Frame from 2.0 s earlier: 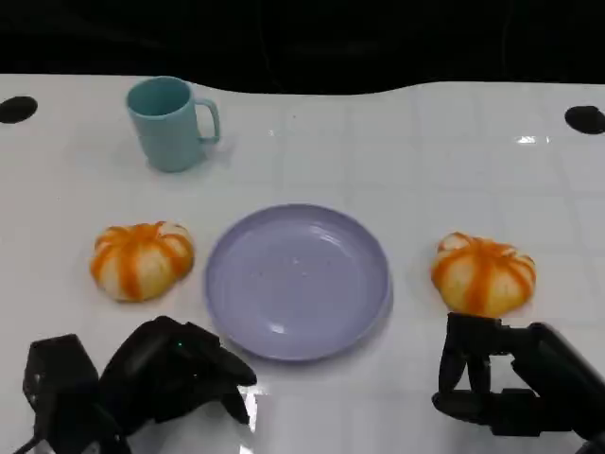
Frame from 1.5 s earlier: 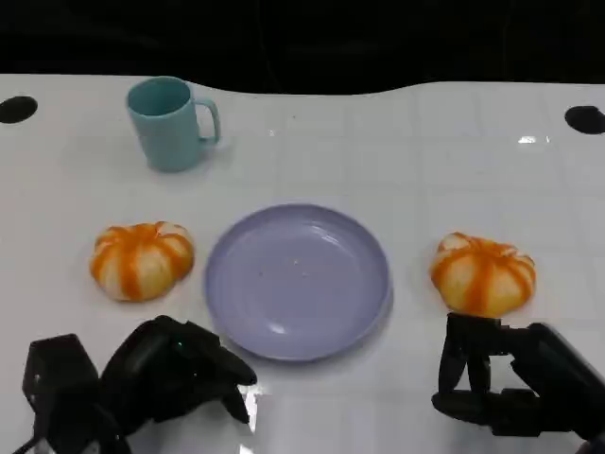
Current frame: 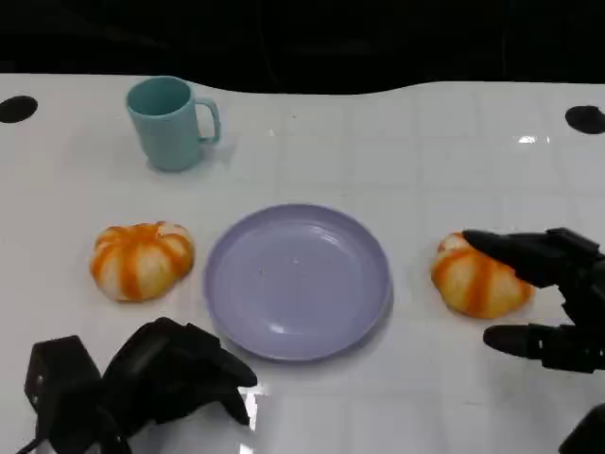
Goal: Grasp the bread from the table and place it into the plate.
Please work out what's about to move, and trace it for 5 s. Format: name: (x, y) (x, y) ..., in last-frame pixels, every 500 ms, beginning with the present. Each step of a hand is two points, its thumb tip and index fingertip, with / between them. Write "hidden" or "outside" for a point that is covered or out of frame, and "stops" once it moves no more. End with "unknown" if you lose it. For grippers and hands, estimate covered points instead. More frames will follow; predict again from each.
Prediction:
orange striped bread roll: (483, 275) (483, 275) (483, 275) (483, 275) (483, 277) (494, 273) stops
left robot hand: (248, 423)/(255, 382) (250, 423)/(258, 381) (251, 423)/(259, 381) (251, 423)/(258, 383) (251, 430)/(259, 390) (251, 439)/(260, 398) (251, 442)/(260, 401) stops
right robot hand: (486, 336)/(465, 235) (487, 330)/(464, 224) (476, 331)/(451, 231) (465, 327)/(442, 234) (454, 299)/(433, 246) (458, 267)/(446, 256) (459, 257)/(451, 255) (453, 251)/(444, 250) (454, 247)/(445, 246) (487, 301)/(453, 219) (512, 321)/(467, 221)

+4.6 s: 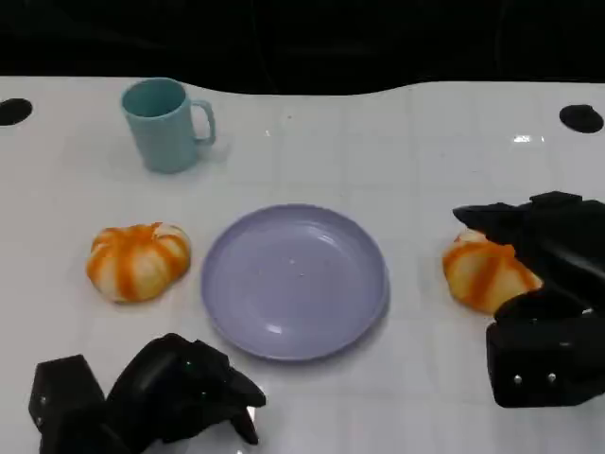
orange striped bread roll: (497, 272) (497, 272) (497, 268) (496, 264) (487, 258) (447, 249) (407, 239) (353, 246) (306, 269) (281, 292) (273, 300)
right robot hand: (495, 315)/(455, 212) (516, 323)/(470, 223) (510, 312)/(471, 231) (504, 301)/(473, 239) (492, 291)/(467, 244) (455, 287)/(432, 237) (418, 283)/(397, 229) (368, 291)/(345, 235) (326, 308)/(295, 248) (311, 309)/(274, 230) (339, 310)/(305, 238)

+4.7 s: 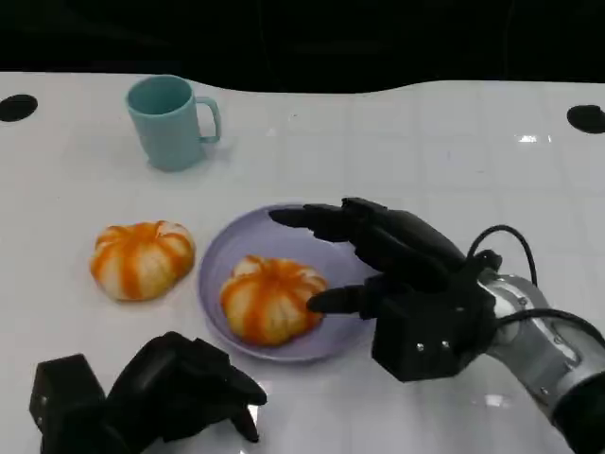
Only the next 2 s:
right robot hand: (309, 304)/(271, 215) (359, 314)/(328, 253) (408, 325)/(385, 292) (441, 391)/(444, 385) (441, 395)/(444, 389)

